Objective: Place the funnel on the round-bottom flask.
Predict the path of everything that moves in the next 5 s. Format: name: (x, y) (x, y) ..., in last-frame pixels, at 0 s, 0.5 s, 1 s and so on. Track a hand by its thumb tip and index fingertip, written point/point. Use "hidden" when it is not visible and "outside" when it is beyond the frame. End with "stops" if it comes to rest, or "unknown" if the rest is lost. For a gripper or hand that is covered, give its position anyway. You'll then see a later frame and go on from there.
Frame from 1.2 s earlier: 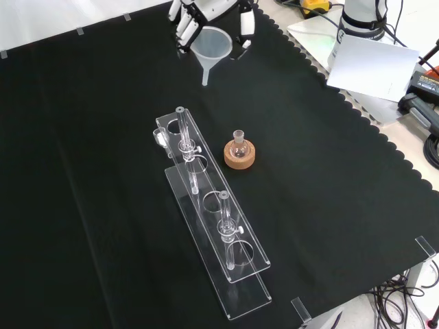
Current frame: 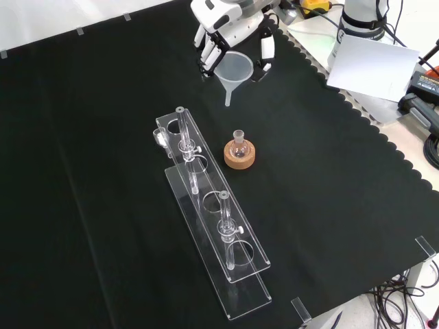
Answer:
translucent plastic funnel: (233, 73) (234, 80) (236, 89) (238, 95) (241, 100) (242, 105) (242, 110) (241, 113) (239, 116) (240, 118) (240, 120)
white five-fingered robot hand: (256, 77)/(207, 76) (257, 85)/(210, 84) (258, 93)/(212, 93) (260, 99)/(213, 100) (262, 104)/(217, 105) (264, 108)/(219, 110) (263, 112)/(219, 114) (262, 115)/(218, 118) (260, 118)/(215, 121) (260, 121)/(216, 124) (261, 122)/(216, 126)

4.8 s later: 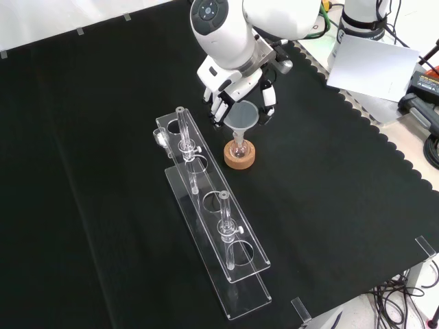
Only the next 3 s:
white five-fingered robot hand: (261, 122)/(217, 126) (260, 123)/(214, 127) (261, 122)/(211, 127) (262, 121)/(209, 127) (263, 120)/(206, 126) (263, 115)/(203, 117) (263, 110)/(201, 109)

